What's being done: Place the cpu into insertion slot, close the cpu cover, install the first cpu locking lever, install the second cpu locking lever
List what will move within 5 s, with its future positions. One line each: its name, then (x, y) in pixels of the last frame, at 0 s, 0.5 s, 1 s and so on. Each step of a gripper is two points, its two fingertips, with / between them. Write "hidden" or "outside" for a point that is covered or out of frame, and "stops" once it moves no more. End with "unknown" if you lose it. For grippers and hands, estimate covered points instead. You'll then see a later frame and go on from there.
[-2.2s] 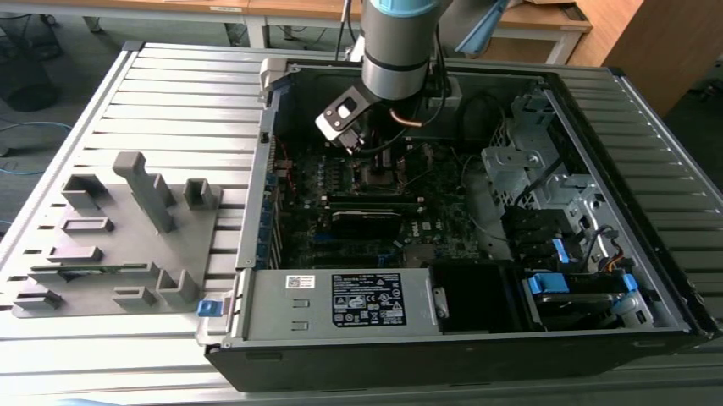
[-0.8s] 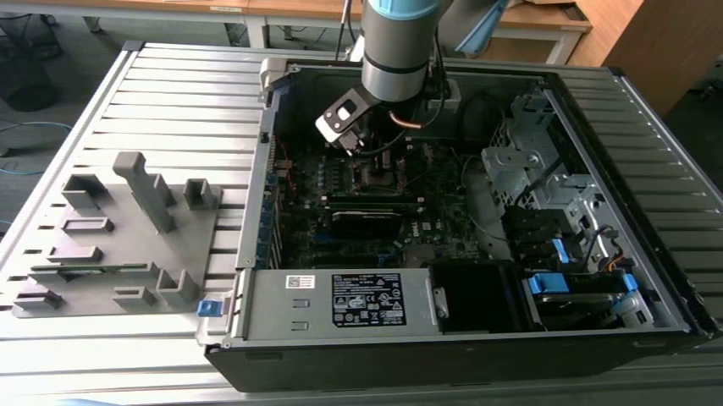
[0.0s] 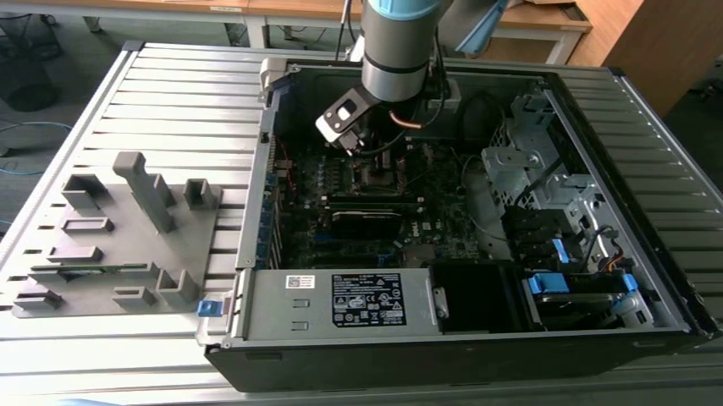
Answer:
gripper: (379, 171)/(379, 171) (380, 168)/(380, 167) (380, 162)/(380, 162) (381, 160)/(381, 159) (381, 159)/(381, 159) (381, 159)/(381, 159) (381, 158)/(381, 158) (382, 154)/(382, 154) (383, 147)/(383, 147) (383, 143)/(383, 142) (384, 139)/(384, 139)

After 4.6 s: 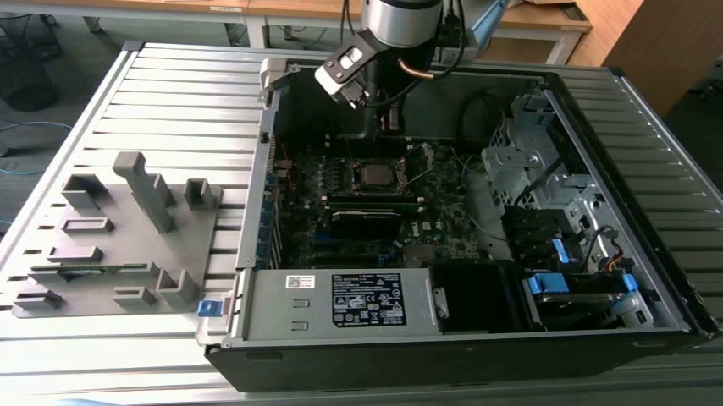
gripper: (383, 142)/(383, 141) (384, 139)/(384, 139) (384, 139)/(384, 139) (386, 139)/(386, 138) (392, 139)/(392, 138) (400, 139)/(400, 138) (408, 139)/(408, 138) (418, 139)/(418, 138) (427, 139)/(427, 138) (435, 139)/(435, 138) (442, 139)/(442, 138)

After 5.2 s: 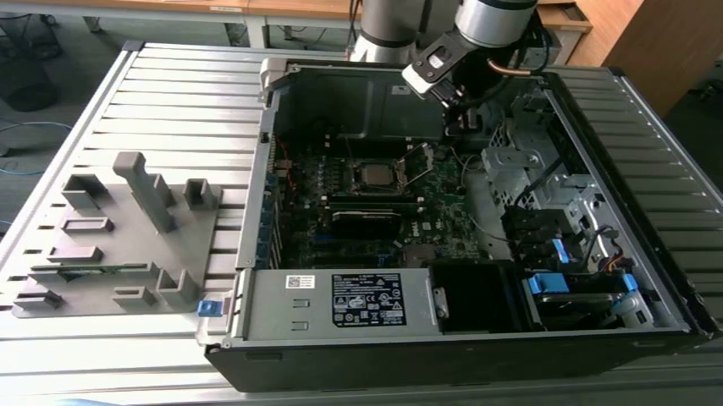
gripper: (445, 139)/(445, 138) (446, 139)/(446, 138) (447, 139)/(447, 138) (447, 142)/(447, 141) (446, 146)/(446, 146) (445, 150)/(445, 150) (444, 154)/(444, 154) (444, 155)/(444, 155) (443, 157)/(443, 156) (441, 157)/(441, 157) (435, 157)/(435, 157)

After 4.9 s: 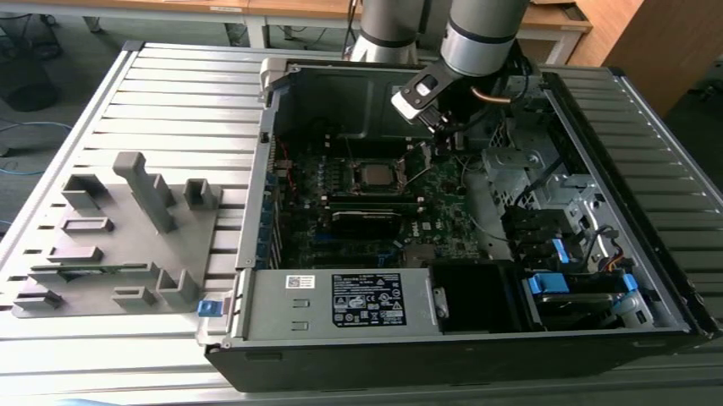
metal CPU socket cover: (416, 162) (408, 160) (395, 165) (378, 174) stops
gripper: (436, 157)/(436, 157) (425, 157)/(425, 157) (412, 158)/(412, 157) (399, 158)/(399, 158) (398, 158)/(398, 158) (397, 158)/(397, 158) (394, 159)/(394, 158) (392, 159)/(392, 159) (385, 161)/(385, 160) stops

